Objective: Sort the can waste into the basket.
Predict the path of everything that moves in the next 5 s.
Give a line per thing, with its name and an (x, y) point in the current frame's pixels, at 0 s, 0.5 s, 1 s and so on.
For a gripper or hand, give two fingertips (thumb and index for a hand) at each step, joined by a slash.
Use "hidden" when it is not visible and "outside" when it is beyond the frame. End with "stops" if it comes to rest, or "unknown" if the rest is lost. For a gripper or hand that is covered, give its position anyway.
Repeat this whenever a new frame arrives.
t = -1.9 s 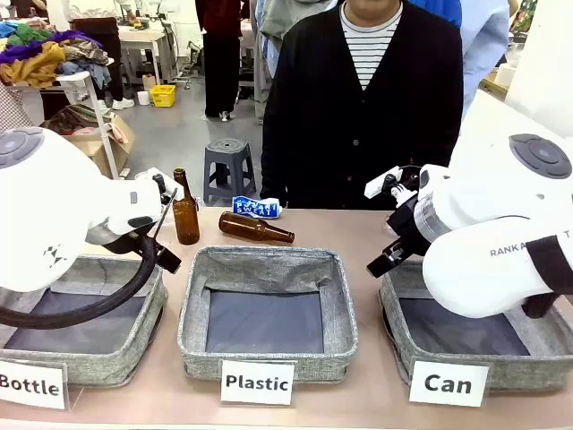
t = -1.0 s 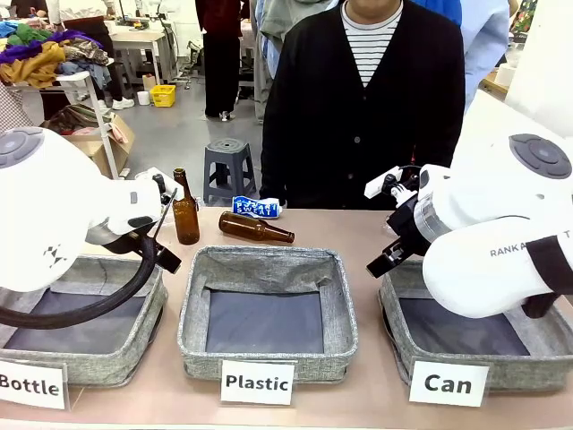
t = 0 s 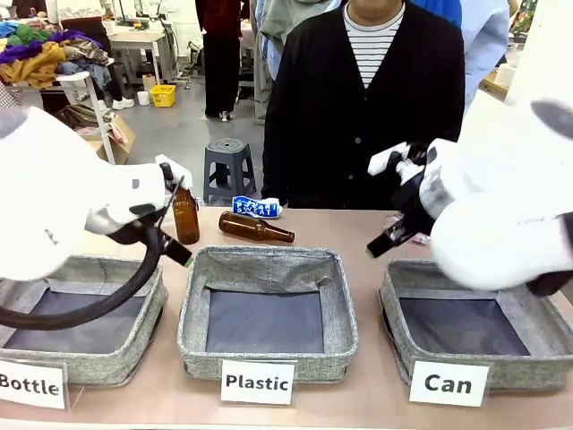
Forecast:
brown glass bottle: (254, 228) (254, 228) (254, 228) (254, 228) (254, 228) (254, 230) (257, 222) (240, 190) (199, 196) (146, 252) (124, 297)
hand on the left: outside outside outside (291, 192)/(280, 200) (273, 205)/(257, 223) (262, 220)/(253, 242) (269, 215)/(257, 235) (251, 180)/(232, 202) (214, 194)/(184, 209) (166, 260)/(120, 259) (141, 294)/(87, 284)
robot's left gripper: (186, 262)/(155, 241) (117, 217)/(105, 205) outside outside outside outside (87, 148)/(80, 157) (97, 169)/(92, 163) (98, 165)/(96, 157) outside outside
robot's right gripper: (399, 232)/(366, 251) (446, 168)/(420, 156) outside outside outside stops

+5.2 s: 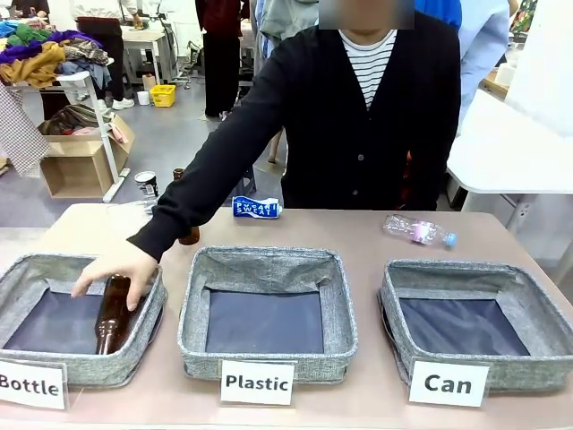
brown glass bottle: (115, 314) (116, 316) (113, 316) (109, 317) (101, 317) stops
black drink can: (149, 193) (149, 193) (149, 193) (149, 193) (149, 193) (149, 193) (149, 193) (149, 193) (149, 193) (148, 192) (115, 179)
hand on the left: (132, 307)/(73, 295) (226, 190)/(198, 203) (298, 138)/(293, 149) (303, 194)/(296, 204) outside outside outside (303, 167)/(299, 176) (271, 155)/(257, 161) (210, 183)/(172, 176) (190, 216)/(170, 206)
robot's left gripper: outside outside (22, 183)/(54, 167) (100, 191)/(110, 176) (121, 184)/(117, 169) (120, 186)/(117, 171) (132, 192)/(129, 177) (142, 193)/(139, 179) (150, 198)/(150, 184) (156, 194)/(156, 187) (138, 182)/(141, 176)

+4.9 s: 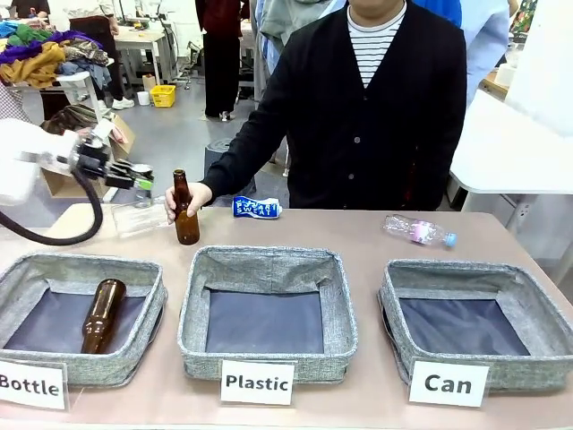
brown glass bottle: (103, 317) (103, 317) (102, 317) (102, 318) (98, 318) (81, 318) stops
brown glass bottle: (185, 210) (185, 211) (160, 240) (135, 269) (116, 296) (116, 314) stops
black drink can: (143, 186) (1, 150) hidden hidden hidden hidden hidden hidden (212, 255) (292, 282) (325, 278)
hand on the left: (190, 214)/(170, 206) (193, 224)/(170, 208) (175, 250)/(143, 240) (157, 276)/(116, 271) (141, 292)/(96, 293) (134, 270)/(107, 276) (228, 178)/(215, 188) outside outside outside outside
robot's left gripper: (150, 189)/(153, 182) outside/(2, 133) outside outside outside outside outside (7, 213)/(28, 204) (231, 259)/(236, 246) (309, 292)/(312, 274) (300, 288)/(303, 271)

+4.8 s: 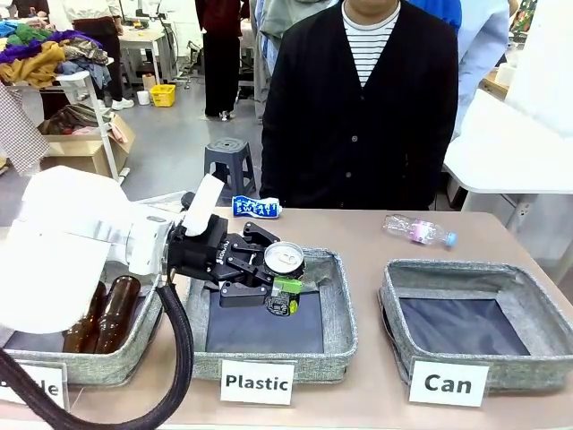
black drink can: (283, 279) (389, 278) (494, 277) (508, 276) (498, 305) (486, 335) (487, 342) (487, 349) stops
small plastic bottle with pink label: (419, 231) hidden hidden (417, 231) hidden hidden hidden (345, 175) (294, 215) (230, 266) (226, 318)
hand on the left: outside outside outside outside outside (330, 157)/(314, 176) outside outside outside (252, 259)/(207, 273) (233, 260)/(181, 271)
hand on the right: outside outside outside (409, 219)/(409, 243) outside outside outside (360, 170)/(355, 182) outside outside outside
robot's left gripper: (301, 288)/(304, 271) (348, 277)/(350, 260) (522, 295)/(519, 277) (531, 293)/(526, 281) (529, 294)/(516, 259) (527, 293)/(515, 259) (526, 293)/(515, 255) (497, 273)/(491, 232) (502, 295)/(500, 251) (506, 286)/(502, 244) (504, 286)/(501, 244)

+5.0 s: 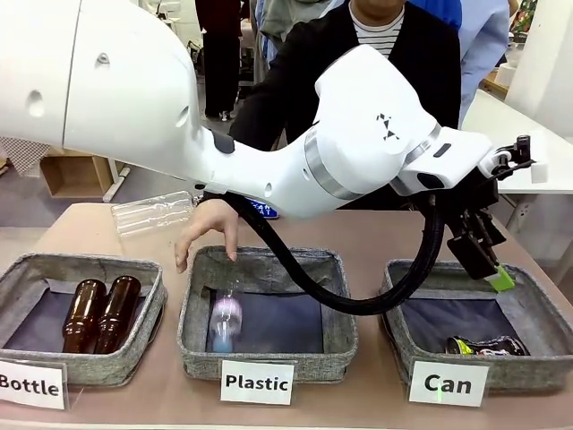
small plastic bottle with pink label: (226, 318) (234, 318) (241, 319) stops
large clear plastic bottle: (157, 213) (157, 213) (157, 213) (157, 213) (157, 213) (157, 213) (156, 213) (156, 212) (156, 210) (163, 201) (201, 184)
hand on the left: (233, 260)/(181, 271) outside outside outside outside outside (280, 179)/(271, 182) (203, 205)/(173, 194) (156, 220)/(115, 199) (170, 207)/(124, 186) (229, 173)/(165, 156)
robot's left gripper: (504, 286)/(501, 244) (487, 267)/(482, 229) (379, 168)/(371, 154) (149, 179)/(165, 203) (13, 196)/(38, 234) (22, 195)/(47, 232) (21, 194)/(46, 232) (67, 166)/(82, 202) (64, 111)/(76, 153) outside outside
robot's right gripper: outside outside outside (473, 272)/(480, 243) (438, 238)/(455, 197) (436, 241)/(452, 200) stops

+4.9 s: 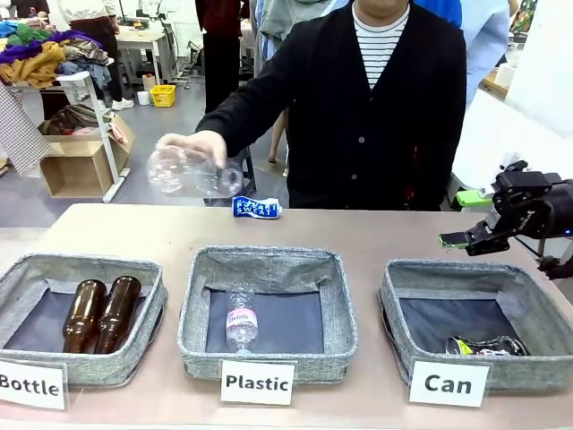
large clear plastic bottle: (193, 174) (230, 225) (266, 277) (295, 318) stops
hand on the left: (221, 166)/(158, 146) (259, 201)/(194, 196) (297, 237)/(230, 245) (328, 265)/(260, 285) outside outside outside outside outside outside outside
robot's left gripper: outside (65, 135)/(78, 171) (102, 145)/(104, 173) (60, 161)/(57, 174) (145, 173)/(135, 176) (211, 192)/(202, 175) (239, 209)/(238, 184) (249, 206)/(248, 183) (250, 207)/(246, 187) (253, 215)/(250, 196) (247, 225)/(245, 206)

